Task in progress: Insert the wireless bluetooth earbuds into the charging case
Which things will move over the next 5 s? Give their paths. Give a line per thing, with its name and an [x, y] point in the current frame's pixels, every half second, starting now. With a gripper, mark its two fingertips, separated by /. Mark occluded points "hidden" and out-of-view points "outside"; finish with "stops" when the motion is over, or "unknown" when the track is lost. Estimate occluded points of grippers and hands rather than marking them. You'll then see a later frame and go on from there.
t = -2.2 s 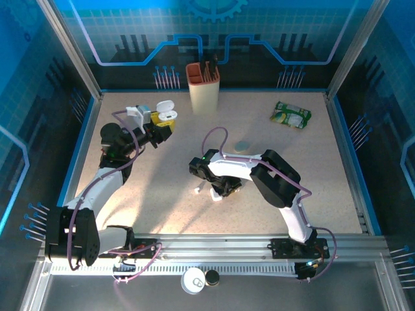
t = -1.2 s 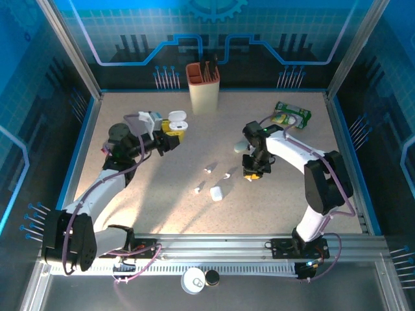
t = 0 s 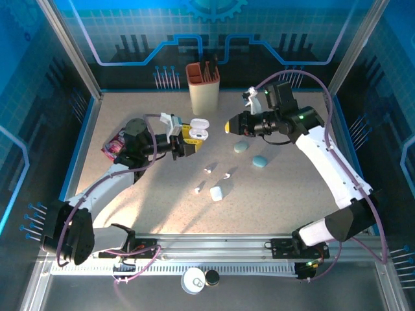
white oval charging case: [198, 131] [199, 131] [199, 130] [199, 129] [200, 129] [200, 127] [198, 123] [193, 116] [190, 111] [186, 107] [184, 104]
small white earbud: [227, 132] [208, 130] [205, 133] [204, 136] [203, 135] [203, 133] [201, 127] [197, 121] [194, 116] [190, 110] [188, 107]
robot's left gripper: [200, 132]/[202, 141] [201, 133]/[203, 142] [201, 132]/[203, 141] [201, 132]/[203, 140] [201, 131]/[203, 140] [201, 129]/[204, 138] [201, 124]/[203, 134] [194, 117]/[198, 126] [191, 113]/[195, 122] [187, 108]/[191, 117] [185, 104]/[189, 113]
robot's right gripper: [227, 129]/[229, 129] [208, 127]/[211, 127] [205, 130]/[207, 130] [205, 133]/[207, 133] [203, 134]/[209, 133] [204, 129]/[211, 129] [217, 127]/[225, 128] [216, 148]/[226, 150] [203, 172]/[214, 172] [199, 185]/[210, 181] [195, 193]/[206, 185]

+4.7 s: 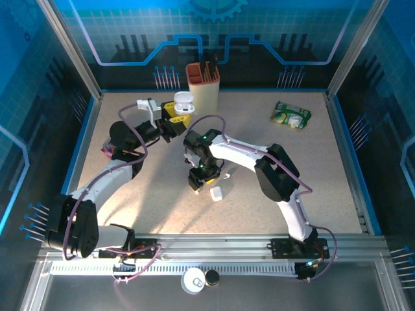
white oval charging case: [184, 104] [183, 104] [183, 103] [181, 102] [172, 94] [157, 76] [157, 76] [156, 76] [159, 78] [172, 84] [185, 90]
small white earbud: [188, 108] [188, 107] [187, 107] [185, 105] [176, 97] [161, 79] [161, 79] [161, 79] [164, 80] [177, 87] [190, 93]
robot's left gripper: [185, 105]/[190, 114] [184, 104]/[189, 113] [184, 104]/[189, 113] [184, 103]/[188, 112] [171, 94]/[177, 102] [158, 78]/[165, 85] [157, 77]/[164, 84] [158, 77]/[164, 85] [158, 78]/[164, 86] [168, 83]/[174, 91] [188, 92]/[193, 100]
robot's right gripper: [197, 189]/[207, 184] [195, 193]/[205, 184] [196, 193]/[205, 183] [213, 188]/[222, 178] [204, 183]/[213, 175] [198, 188]/[205, 179] [199, 191]/[205, 183] [200, 190]/[203, 185] [201, 188]/[203, 185] [219, 168]/[222, 166] [228, 141]/[232, 140]

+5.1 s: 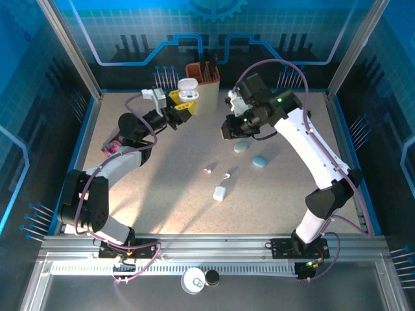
white oval charging case: [188, 91] [189, 94] [189, 96] [193, 98] [195, 100] [196, 101] [196, 101] [197, 101] [197, 101] [197, 101] [198, 104]
small white earbud: [193, 95] [194, 97] [193, 99] hidden hidden hidden hidden hidden [201, 107] stops
robot's left gripper: [190, 92]/[195, 101] [191, 95]/[195, 104] [191, 97]/[196, 105] [196, 100]/[201, 109] stops
robot's right gripper: [225, 136]/[228, 136] [208, 114]/[211, 114] [195, 98]/[197, 99] [192, 101]/[195, 101] [192, 103]/[195, 103] [191, 103]/[194, 103] [190, 103]/[195, 103] [190, 103]/[195, 103] [189, 101]/[195, 101] [189, 99]/[197, 100] [192, 93]/[200, 94]

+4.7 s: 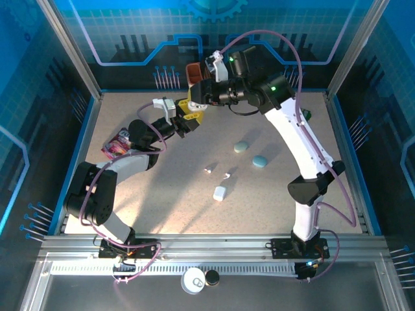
white oval charging case: [197, 102] [199, 106] [201, 110] [204, 115] [203, 115] [203, 116] [203, 114] [203, 113] [204, 112] [214, 122] [233, 153]
small white earbud: [201, 107] [203, 111] [205, 115] [207, 119] hidden hidden hidden hidden hidden hidden hidden
small white earbud: [193, 106] [195, 110] [197, 113] [199, 117] hidden hidden hidden hidden hidden hidden hidden
robot's left gripper: [198, 102]/[203, 111] [199, 106]/[203, 115] [204, 113]/[207, 122] [205, 115]/[208, 124] [204, 115]/[208, 123] [204, 113]/[208, 122] [204, 111]/[208, 120] [206, 110]/[210, 119] [206, 109]/[210, 119] [203, 109]/[211, 130] [205, 131]/[214, 153]
robot's right gripper: [189, 97]/[197, 98] [195, 91]/[202, 92] [196, 93]/[204, 94] [195, 100]/[203, 101] [197, 101]/[204, 102] [198, 105]/[206, 107] [206, 109]/[216, 116] [201, 108]/[206, 117] [204, 108]/[206, 112] [223, 114]/[225, 117] [243, 158]/[246, 162]

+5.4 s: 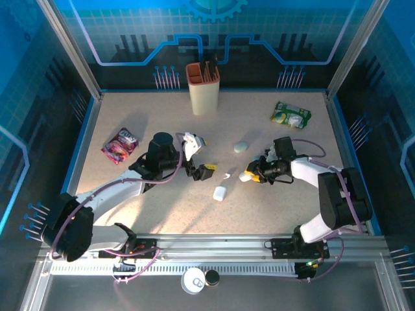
white rectangular charging case: [220, 193] [220, 193] [220, 193] [220, 193] [219, 189] [217, 177] [215, 167] [214, 159] [212, 151] [219, 149] [230, 149]
robot's left gripper: [208, 145]/[217, 166] [207, 150]/[223, 166] [207, 180]/[226, 187] [210, 191]/[227, 196] [212, 192]/[224, 195] [214, 184]/[223, 186] [207, 153]/[215, 148] [210, 151]/[216, 144] [210, 149]/[216, 142] [210, 139]/[223, 129] [217, 144]/[223, 164]
robot's right gripper: [247, 172]/[250, 175] [249, 169]/[257, 177] [261, 162]/[273, 169] [261, 162]/[273, 169] [261, 162]/[272, 169] [259, 157]/[270, 162] [232, 153]/[243, 148] [217, 150]/[224, 145] [214, 146]/[216, 145] [222, 146]/[224, 144] [235, 149]/[236, 147]

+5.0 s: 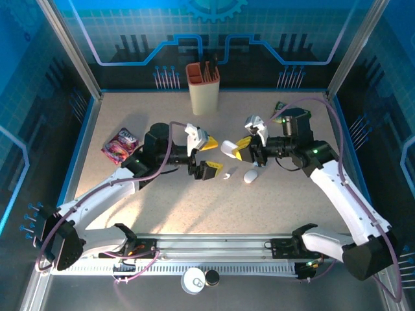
white rectangular charging case: [230, 149] [226, 158] [225, 159] [222, 157] [210, 155] [207, 154] [206, 154] [206, 154] [206, 154] [207, 156] [209, 157]
white earbud with stem: [227, 176] [227, 176] [227, 176] [227, 176] [227, 176] [227, 176] [227, 176] [227, 176] [228, 171] [229, 158] [223, 148]
robot's left gripper: [218, 145]/[223, 166] [224, 158]/[224, 168] [224, 161]/[224, 163] [222, 163]/[222, 166] [208, 158]/[208, 160] [206, 157]/[207, 160] [206, 157]/[207, 160] [206, 157]/[207, 160] [206, 157]/[207, 160] [207, 160]/[208, 163] [207, 161]/[208, 163]
robot's right gripper: [235, 150]/[236, 148] [229, 159]/[230, 157] [228, 158]/[231, 150] [234, 139]/[242, 129] [237, 143]/[245, 143] [229, 173]/[236, 175] [228, 176]/[233, 178] [227, 175]/[231, 176] [227, 174]/[230, 175] [233, 155]/[236, 154] [227, 148]/[229, 145]

